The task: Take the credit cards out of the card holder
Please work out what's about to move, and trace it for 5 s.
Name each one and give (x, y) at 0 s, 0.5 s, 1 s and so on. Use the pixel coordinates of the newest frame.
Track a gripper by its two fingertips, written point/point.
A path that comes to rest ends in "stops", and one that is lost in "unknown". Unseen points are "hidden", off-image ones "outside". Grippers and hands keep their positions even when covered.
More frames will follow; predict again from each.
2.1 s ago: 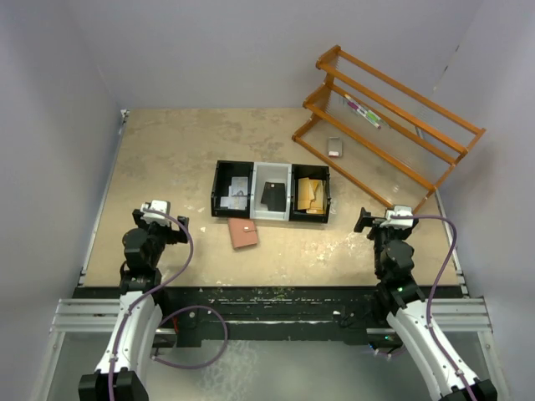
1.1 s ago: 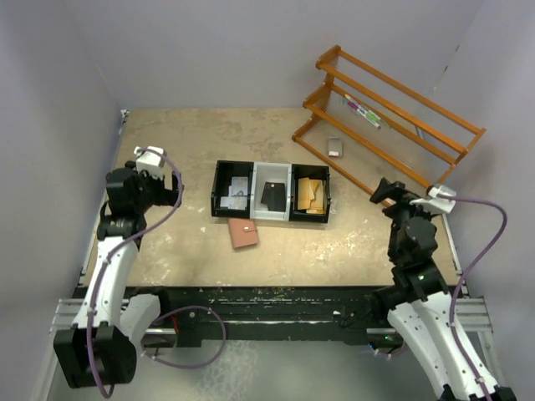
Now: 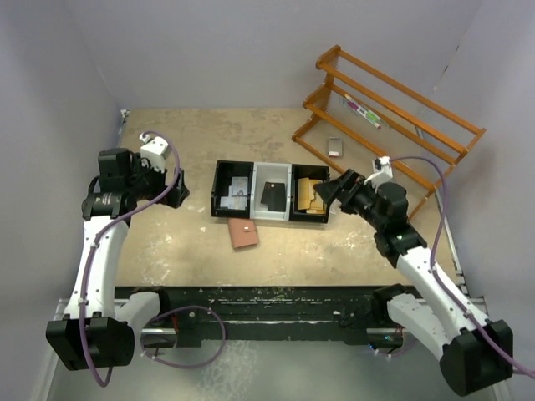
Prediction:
brown leather card holder: (242, 232) (242, 232) (242, 232) (242, 232) (242, 232) hidden (229, 223) (221, 199) (215, 188) (211, 187) (208, 190)
robot's left gripper: (162, 181)/(189, 192) (160, 179)/(188, 190) (160, 181)/(187, 192) (159, 179)/(186, 191) (160, 179)/(187, 192) (161, 179)/(188, 192) (167, 175)/(192, 186) (189, 180)/(206, 186) (199, 183)/(208, 186) (204, 185)/(204, 185) (198, 184)/(199, 185)
robot's right gripper: (315, 185)/(333, 193) (294, 183)/(313, 192) (239, 222)/(267, 221) (230, 239)/(258, 232) (228, 240)/(254, 232) (234, 250)/(252, 243) (229, 237)/(248, 228) (217, 213)/(238, 203) (204, 201)/(226, 190) (201, 203)/(227, 189) (204, 189)/(230, 181)

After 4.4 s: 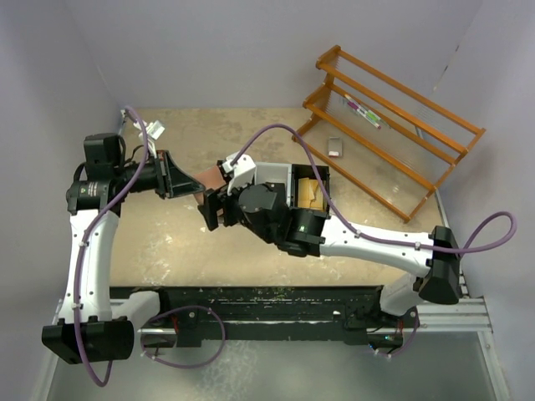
brown leather card holder: (211, 186) (209, 190) (206, 193) (204, 193) (203, 193) (203, 192) (203, 192) (205, 190) (207, 189) (210, 190) (212, 193)
robot's right gripper: (199, 206)/(225, 191) (209, 182)/(235, 174) (203, 190)/(223, 184) (205, 184)/(221, 180) (204, 188)/(221, 183) (206, 186)/(212, 185) (225, 188)/(225, 188) (242, 186)/(253, 184) (222, 202)/(242, 188) (212, 197)/(226, 186) (229, 183)/(239, 175)

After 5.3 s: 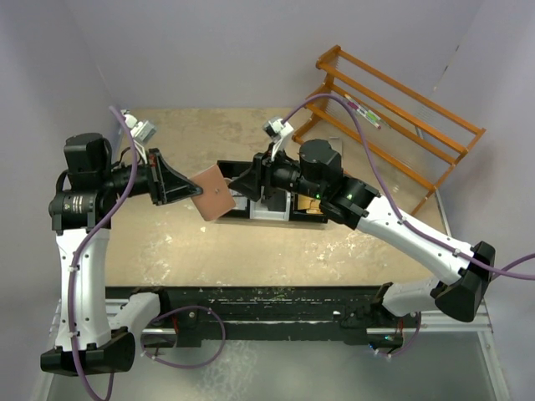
brown leather card holder: (212, 193) (212, 193) (258, 196) (242, 208) (219, 220) (211, 224) (218, 211) (218, 199) stops
robot's left gripper: (202, 186)/(202, 187) (201, 186)/(202, 187) (194, 183)/(207, 195) (191, 195)/(206, 222) (194, 198)/(208, 228) (203, 205)/(206, 212) (206, 202)/(206, 202) (205, 193)/(205, 193) stops
robot's right gripper: (230, 185)/(239, 177) (235, 178)/(236, 178) (243, 182)/(243, 182) (222, 193)/(222, 193) (212, 191)/(213, 190) (205, 192)/(206, 191) (217, 193)/(237, 171) (250, 225)/(259, 203) (243, 227)/(246, 208) (240, 219)/(241, 215) (232, 207)/(234, 198)

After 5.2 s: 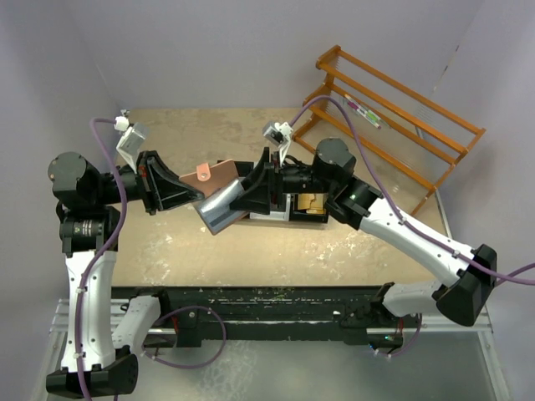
brown leather card holder: (217, 196) (217, 198) (222, 200) (226, 204) (223, 209) (219, 203) (220, 195) (219, 189) (221, 186) stops
robot's left gripper: (204, 192)/(204, 192) (204, 194)/(204, 194) (203, 187)/(205, 203) (198, 191)/(204, 225) (202, 196)/(206, 211) (206, 196)/(206, 196) (204, 186)/(204, 186) (205, 181)/(205, 181) (206, 178)/(206, 178) stops
robot's right gripper: (230, 204)/(232, 192) (222, 192)/(223, 184) (225, 186)/(225, 185) (231, 193)/(231, 193) (215, 200)/(215, 200) (220, 212)/(221, 201) (244, 224)/(244, 215) (238, 212)/(240, 206) (240, 212)/(242, 206) (240, 207)/(242, 202) (233, 202)/(238, 195)

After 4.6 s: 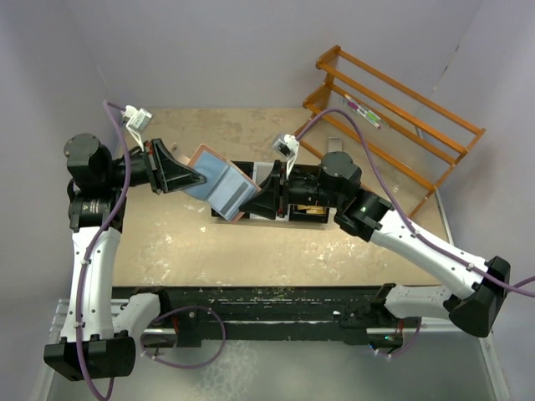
brown leather card holder: (220, 184) (218, 183) (217, 183) (214, 183) (204, 190) (207, 192) (206, 197) (212, 205) (219, 209) (220, 193) (218, 188)
silver credit card: hidden hidden hidden hidden hidden hidden hidden (208, 201) (210, 204) (210, 192) (208, 188)
robot's left gripper: (206, 176)/(206, 176) (206, 176)/(206, 176) (206, 179)/(206, 179) (204, 176)/(207, 182) (192, 177)/(208, 203) (195, 183)/(210, 205) (201, 191)/(207, 201) (203, 192)/(207, 199) (212, 201)/(212, 203) (211, 187)/(211, 188) (210, 183)/(210, 183)
robot's right gripper: (240, 206)/(242, 201) (232, 200)/(237, 193) (227, 192)/(233, 187) (227, 185)/(228, 184) (216, 191)/(219, 190) (221, 192)/(223, 191) (215, 195)/(218, 195) (222, 207)/(225, 206) (234, 210)/(236, 209) (250, 191)/(266, 180) (239, 174)/(249, 165)

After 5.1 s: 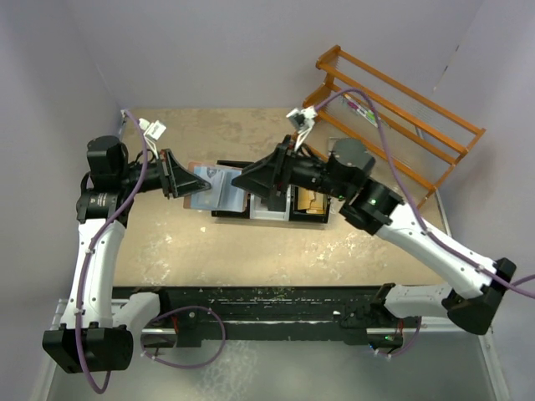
brown leather card holder: (217, 187) (217, 187) (217, 187) (217, 186) (216, 186) (216, 186) (215, 186) (215, 186) (216, 184) (201, 178) (186, 171)
silver credit card: (208, 187) (208, 187) (208, 187) (208, 187) (209, 186) (211, 187) (214, 187) (215, 188) (227, 188) (234, 182) (240, 175)
robot's left gripper: (210, 182)/(210, 183) (210, 180)/(210, 180) (209, 182)/(209, 183) (209, 183)/(209, 183) (210, 182)/(210, 182) (209, 183)/(209, 183) (209, 182)/(209, 183) (209, 182)/(209, 182) (209, 180)/(209, 181) (196, 162)/(197, 163) (182, 168)/(184, 169)
robot's right gripper: (233, 179)/(242, 170) (229, 203)/(234, 198) (219, 199)/(221, 195) (216, 194)/(217, 192) (217, 189)/(217, 188) (224, 191)/(224, 191) (225, 193)/(225, 192) (224, 191)/(224, 191) (236, 191)/(236, 191) (251, 189)/(251, 189) (246, 180)/(246, 180)

